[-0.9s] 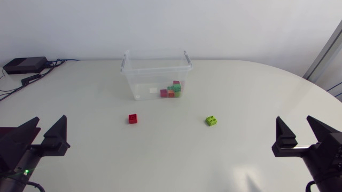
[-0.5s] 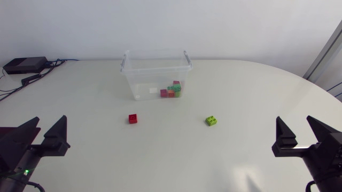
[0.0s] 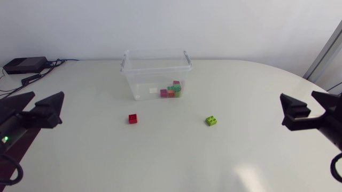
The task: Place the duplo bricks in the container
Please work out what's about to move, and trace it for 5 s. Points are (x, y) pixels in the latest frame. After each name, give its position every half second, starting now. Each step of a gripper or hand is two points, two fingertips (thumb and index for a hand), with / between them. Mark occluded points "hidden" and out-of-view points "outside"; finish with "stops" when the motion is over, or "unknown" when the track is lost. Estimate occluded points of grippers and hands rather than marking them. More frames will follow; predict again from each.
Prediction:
red duplo brick: (133, 118) (133, 118) (133, 118) (133, 118) (140, 124) (147, 122) (151, 114) (155, 110) (156, 109) (154, 104) (145, 76)
lime green duplo brick: (211, 121) (211, 121) (210, 121) (208, 125) hidden (204, 121) (204, 121) (204, 120) (206, 122) (211, 123) (200, 94)
clear plastic ruler: hidden hidden hidden (234, 129) (242, 143) (245, 134) (284, 150) (314, 179) hidden hidden hidden
human hand: outside outside outside (258, 133)/(247, 135) (270, 146)/(260, 144) (273, 139)/(263, 141) (307, 150)/(297, 154) outside outside outside outside
robot's left gripper: (38, 96)/(69, 97) (84, 95)/(107, 101) (121, 111)/(131, 126) (129, 117)/(132, 130) (135, 129)/(135, 135) (146, 129)/(147, 135) (148, 121)/(150, 126) (150, 112)/(154, 118) (151, 107)/(158, 119) (154, 111)/(158, 118) (147, 95)/(150, 101)
robot's right gripper: (275, 98)/(308, 96) (255, 99)/(282, 95) (224, 118)/(244, 109) (207, 134)/(222, 125) (205, 138)/(219, 125) (211, 141)/(227, 126) (202, 133)/(218, 122) (195, 123)/(211, 118) (201, 124)/(207, 123) (210, 126)/(217, 123) (198, 84)/(205, 82)

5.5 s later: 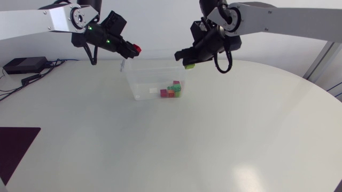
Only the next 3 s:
red duplo brick: (136, 49) (145, 64) (153, 79) (155, 82) stops
lime green duplo brick: (189, 65) (182, 72) (176, 79) stops
robot's left gripper: (135, 53)/(139, 57) (128, 49)/(142, 56) (96, 7)/(122, 15) (58, 38)/(90, 50) (40, 84)/(74, 95) (36, 100)/(71, 110) (38, 108)/(71, 115)
robot's right gripper: (183, 66)/(190, 65) (173, 51)/(179, 50) (165, 62)/(179, 59) (185, 48)/(208, 42) (239, 69)/(268, 62) (274, 94)/(309, 89) (273, 109)/(307, 106)

